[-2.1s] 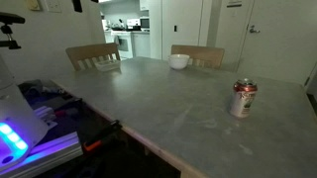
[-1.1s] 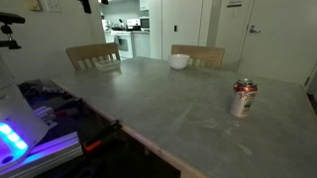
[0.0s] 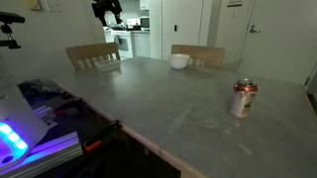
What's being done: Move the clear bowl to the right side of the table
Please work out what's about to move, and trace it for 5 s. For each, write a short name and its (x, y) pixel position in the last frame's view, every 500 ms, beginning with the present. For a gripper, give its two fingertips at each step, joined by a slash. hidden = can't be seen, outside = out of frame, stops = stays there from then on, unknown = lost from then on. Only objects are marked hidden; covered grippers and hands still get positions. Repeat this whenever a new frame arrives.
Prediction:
clear plastic container: (107, 65) (107, 65) (107, 65) (107, 65) (107, 65) (107, 65) (107, 65) (110, 65) (113, 65) (119, 65) (126, 66)
gripper: (119, 24)/(106, 27) (120, 31)/(107, 32) (111, 35)/(97, 36) (116, 44)/(106, 44) (120, 54)/(111, 53) (118, 61)/(111, 58) (116, 66)/(111, 64) (113, 68)/(112, 67) (118, 67)/(118, 67) (128, 68)/(128, 68) (129, 68)/(129, 68)

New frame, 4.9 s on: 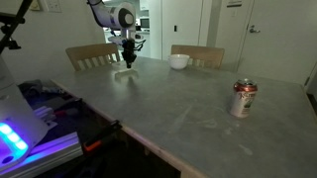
clear plastic container: (124, 66) (135, 67) (145, 68) (157, 70) (170, 71) (179, 71) (189, 72) (216, 78) (239, 85) (248, 91) (250, 94)
gripper: (129, 68)/(129, 68) (133, 69)/(132, 69) (147, 70)/(147, 70) (161, 73)/(161, 72) (173, 75)/(173, 75) (173, 75)/(173, 74) (187, 75)/(187, 75) (213, 83)/(214, 82) (233, 89)/(234, 88) (239, 92)/(240, 91) (237, 97)/(243, 95)

